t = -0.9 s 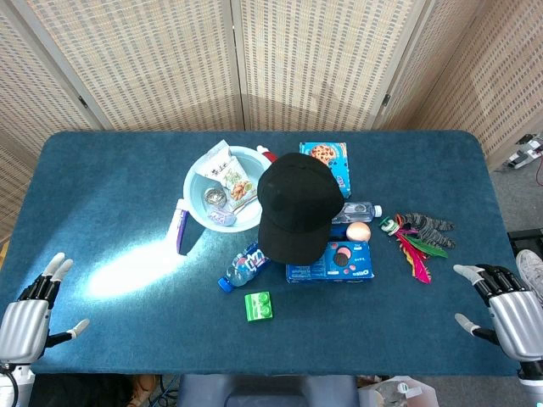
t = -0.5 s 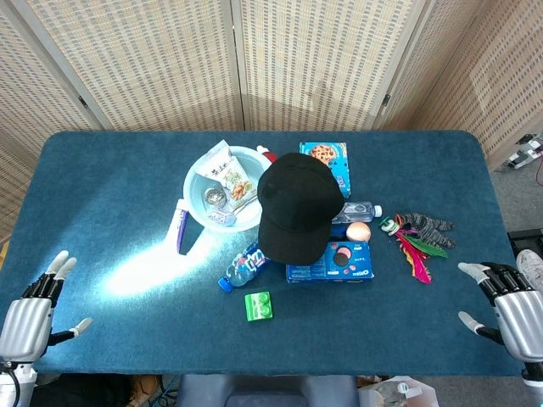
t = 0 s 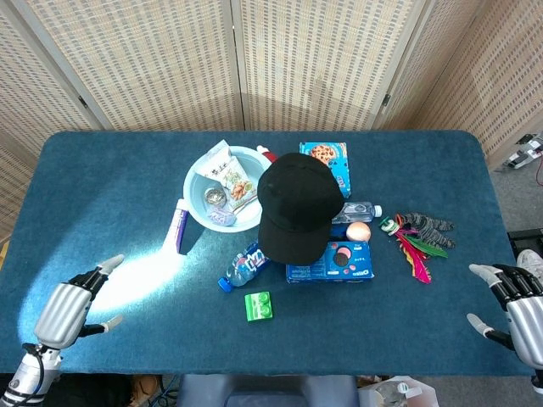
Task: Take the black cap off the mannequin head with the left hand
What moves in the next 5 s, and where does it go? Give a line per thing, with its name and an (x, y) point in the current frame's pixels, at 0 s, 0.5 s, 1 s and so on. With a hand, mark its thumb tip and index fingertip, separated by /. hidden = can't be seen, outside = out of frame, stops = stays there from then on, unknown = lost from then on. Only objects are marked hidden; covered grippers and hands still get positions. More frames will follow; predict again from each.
black cap: (299, 208) (299, 208) (299, 208) (299, 208) (299, 208) (299, 206) (298, 202) (297, 192) (286, 171) (249, 151) (190, 155)
left robot hand: (121, 317)/(123, 256) (180, 307)/(199, 258) (227, 289)/(243, 256) (258, 276)/(275, 250) (280, 268)/(294, 246) (286, 263)/(301, 243) (287, 253)/(300, 239) (289, 235)/(296, 222) (279, 204)/(282, 192) (246, 174)/(244, 163) (184, 176)/(181, 166)
right robot hand: (468, 315)/(470, 266) (469, 318)/(471, 269) (472, 319)/(474, 270) (477, 319)/(481, 270) (483, 319)/(487, 270) (491, 320)/(496, 271) (494, 321)/(500, 272) (496, 322)/(503, 273) (498, 325)/(506, 275) (495, 323)/(503, 274) (489, 321)/(495, 272)

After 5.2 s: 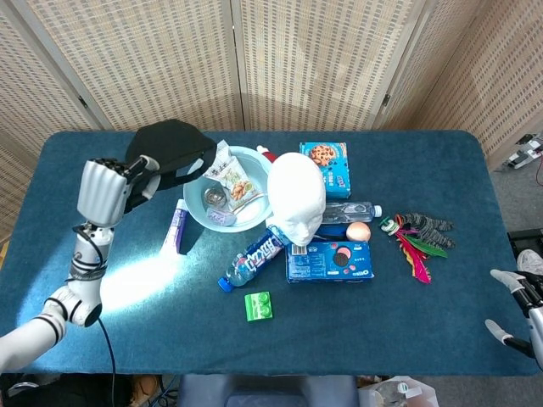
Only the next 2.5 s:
black cap: (166, 157) (133, 193) (137, 212) (147, 219) (147, 224) (148, 228)
left robot hand: (159, 176)/(156, 167) (129, 216)/(126, 206) (136, 241)/(137, 231) (152, 257)/(159, 237) (145, 269)/(156, 227) (113, 284)/(113, 229)
right robot hand: (486, 321)/(491, 271) (483, 320)/(486, 270) (480, 319)/(483, 270) (481, 319)/(484, 270) (480, 318)/(484, 269) (476, 319)/(478, 270)

